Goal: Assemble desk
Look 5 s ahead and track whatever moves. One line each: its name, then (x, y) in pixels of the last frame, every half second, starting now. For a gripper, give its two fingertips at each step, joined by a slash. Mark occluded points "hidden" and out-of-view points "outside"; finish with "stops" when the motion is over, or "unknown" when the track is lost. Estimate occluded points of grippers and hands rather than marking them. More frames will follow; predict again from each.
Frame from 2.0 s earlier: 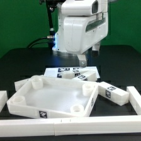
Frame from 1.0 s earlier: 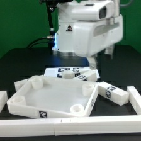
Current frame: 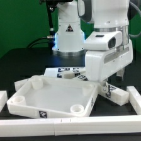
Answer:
white table leg: (112, 93) (112, 93) (112, 93) (117, 75) (120, 69) (121, 65) (127, 72) (128, 73) (129, 75) stops
gripper: (107, 91)/(118, 83) (107, 99)/(118, 90) (109, 96)/(114, 93) (114, 76)/(120, 73) (114, 74)/(120, 71) (118, 68)/(125, 67) (123, 74)/(131, 72) (125, 77)/(133, 75) (114, 67)/(131, 63) (112, 65)/(130, 61) (91, 66)/(111, 63)

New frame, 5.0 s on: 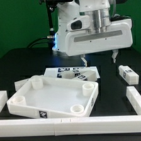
white square tabletop: (54, 97) (54, 97) (54, 97) (54, 97) (53, 100) stops
white table leg: (82, 80) (82, 80) (82, 80) (84, 80) (94, 77) (104, 74) (102, 70) (102, 71) (110, 66) (110, 63) (115, 61)
gripper: (91, 66)/(111, 63) (78, 67)/(98, 66) (80, 69)/(97, 70) (79, 77)/(94, 79) (86, 76)/(93, 78) (103, 71)/(111, 72) (103, 66)/(110, 67) (101, 67)/(109, 67) (114, 62)/(118, 64) (116, 60)/(117, 63) (122, 58)/(120, 62)

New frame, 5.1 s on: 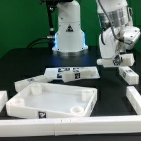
white table leg: (116, 61) (117, 62) (115, 63) (111, 69) (113, 74) stops
gripper: (123, 58)/(120, 61) (123, 59)/(120, 63) (121, 60)/(118, 64) (116, 66)/(113, 70) (117, 67)/(110, 75) (114, 53)/(109, 62) (109, 49)/(111, 57) (103, 51)/(107, 58) (103, 51)/(107, 58) (95, 53)/(103, 58) (87, 52)/(98, 55)

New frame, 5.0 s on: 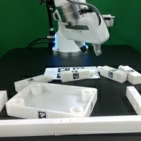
white square tabletop: (53, 101) (53, 101) (53, 101) (53, 101) (53, 101) (53, 101) (56, 101) (64, 101) (70, 101) (87, 103) (93, 103)
gripper: (87, 52)/(98, 55) (83, 55)/(103, 52) (55, 67)/(77, 61) (46, 71)/(68, 63) (15, 86)/(37, 79) (14, 89)/(35, 85) (17, 93)/(36, 91) (31, 97)/(47, 101) (36, 99)/(40, 100) (49, 102)/(53, 102) (51, 104)/(54, 104)

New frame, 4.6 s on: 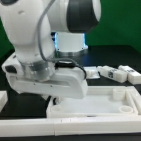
white square tabletop: (91, 103) (93, 103) (95, 103) stops
gripper: (50, 103)/(55, 104) (51, 104)/(54, 104) (53, 106)/(56, 106) (54, 91)/(78, 90) (66, 78)/(91, 77) (98, 66)/(121, 65) (97, 66)/(120, 65) (117, 59)/(138, 60) (128, 66)/outside (129, 68)/outside (130, 70)/outside

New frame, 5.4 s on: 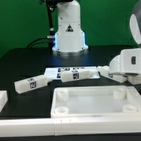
white table leg: (131, 75) (132, 66) (133, 57) (134, 49) (138, 52) (140, 56) (137, 64) (129, 71) (127, 76) (133, 77) (133, 81)
gripper: (127, 75)/outside (128, 77)/outside (131, 74)/(140, 74) (133, 49)/outside (140, 41)/outside outside (136, 41)/outside (119, 47)/(132, 46) (124, 53)/(137, 52) (127, 56)/(140, 54) (128, 60)/(140, 58)

